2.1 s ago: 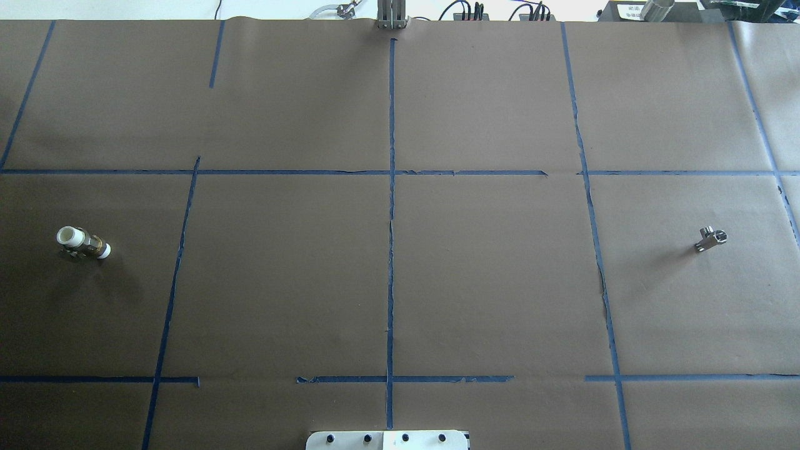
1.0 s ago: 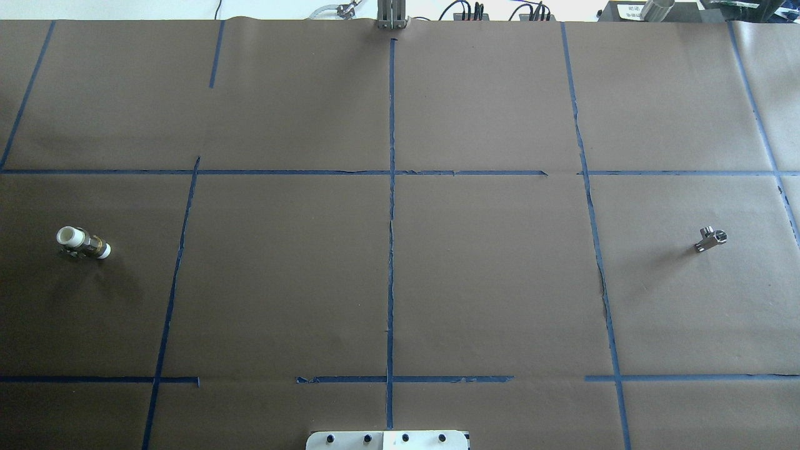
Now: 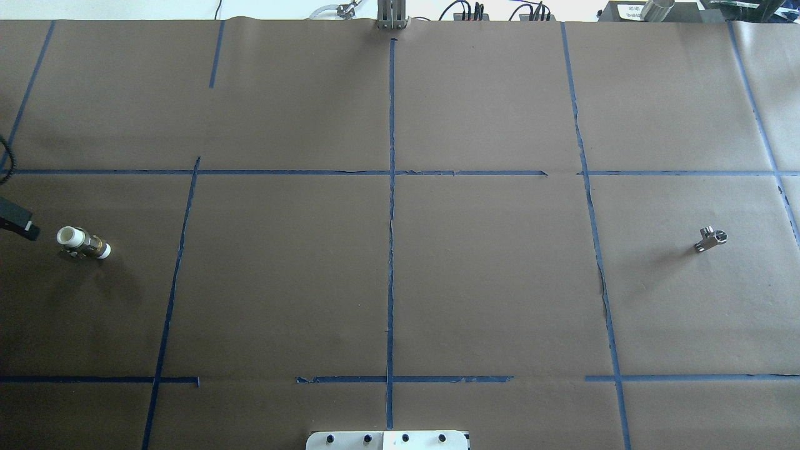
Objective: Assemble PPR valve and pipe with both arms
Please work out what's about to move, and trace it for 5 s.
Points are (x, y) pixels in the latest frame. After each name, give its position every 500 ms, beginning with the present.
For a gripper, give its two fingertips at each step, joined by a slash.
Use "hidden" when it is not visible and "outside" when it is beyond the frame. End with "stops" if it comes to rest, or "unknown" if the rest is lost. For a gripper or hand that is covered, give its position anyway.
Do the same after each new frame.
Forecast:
white and brass PPR valve: (84, 243) (84, 243) (84, 243) (84, 243) (86, 240) (113, 234) (208, 252) (300, 267) (356, 261) (389, 258) (389, 259)
robot's left gripper: outside/(29, 237) (40, 239)/(90, 241) (43, 239)/(92, 242) (48, 242)/(93, 245) (64, 240)/(88, 242) (79, 227)/(102, 229) (174, 221)/(198, 223) (287, 263)/(312, 264) (355, 256)/(379, 256) (376, 256)/(400, 256) (377, 257)/(400, 257)

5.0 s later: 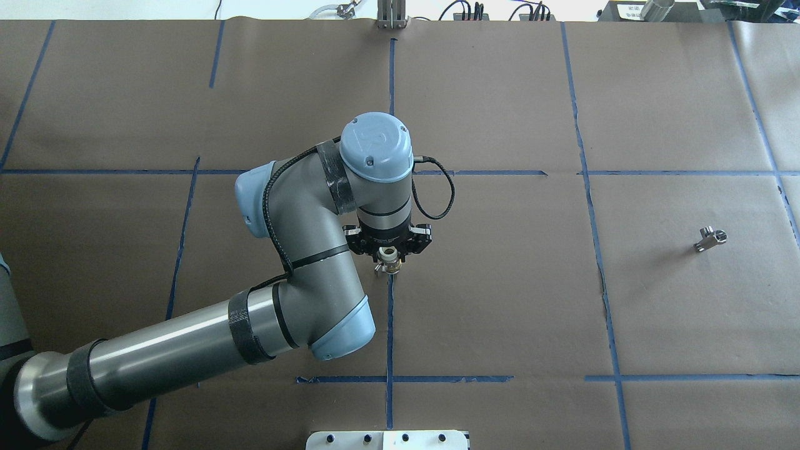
small metal pipe fitting: (710, 240) (710, 240) (710, 240) (710, 240) (710, 240) (710, 240) (710, 240) (705, 237) (695, 230) (636, 227) (496, 230)
robot's left gripper: (377, 257)/(400, 257) (377, 257)/(400, 257) (370, 256)/(410, 255) (371, 250)/(419, 250) (360, 246)/(411, 246) (357, 244)/(409, 244) (356, 245)/(408, 242) (354, 244)/(405, 242) (348, 238)/(400, 235) (320, 229)/(372, 225) (241, 233)/(293, 227)
robot's right gripper: outside outside outside outside (743, 233)/(789, 228) (704, 235)/(747, 229) (697, 237)/(738, 232) (694, 243)/(733, 237) (700, 241)/(713, 239) (634, 225)/(647, 225) (461, 234)/(477, 238)

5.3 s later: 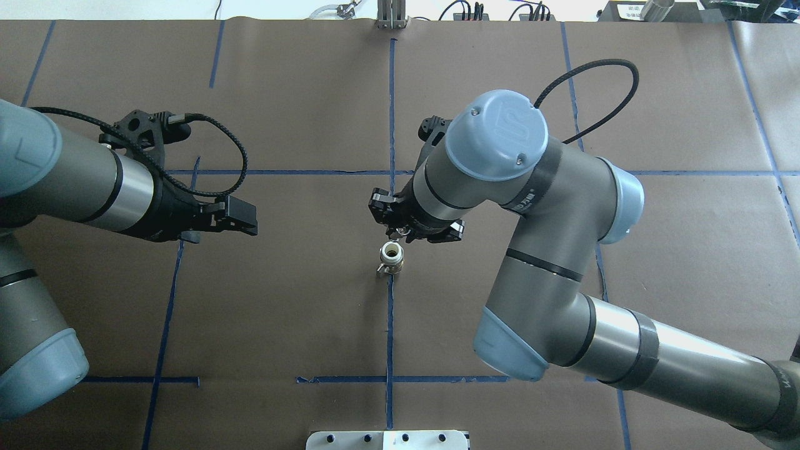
small metal pipe fitting: (400, 231) (390, 238) (392, 243) stops
robot's left gripper: (201, 236)/(254, 229) (191, 238)/(244, 230) (190, 238)/(244, 230) (191, 238)/(245, 230) (190, 238)/(244, 230) (190, 238)/(244, 230) (187, 240)/(241, 232) (145, 243)/(198, 247) (42, 227)/(91, 242) outside outside
robot's right gripper: (391, 232)/(407, 238) (379, 238)/(396, 244) (381, 246)/(397, 251) (383, 247)/(399, 252) (385, 247)/(400, 253) (384, 247)/(401, 253) (370, 237)/(418, 255) (453, 232)/(504, 250) (628, 226)/(678, 233) (791, 208)/outside outside

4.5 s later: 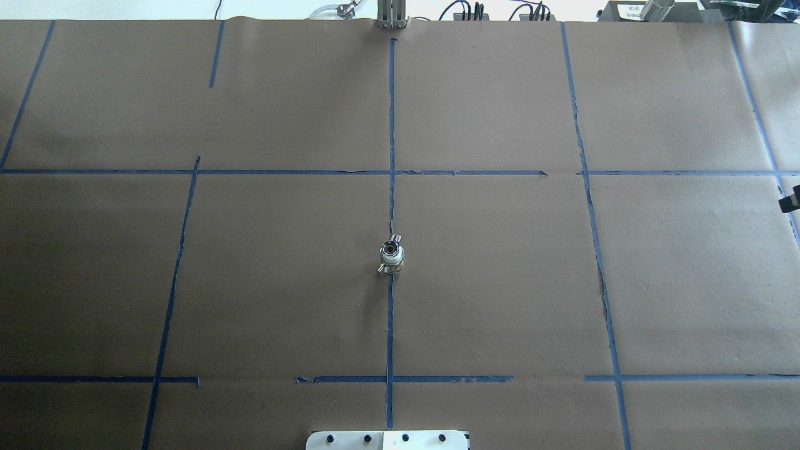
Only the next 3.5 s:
robot's right gripper: (786, 208)/outside outside outside outside outside outside outside outside

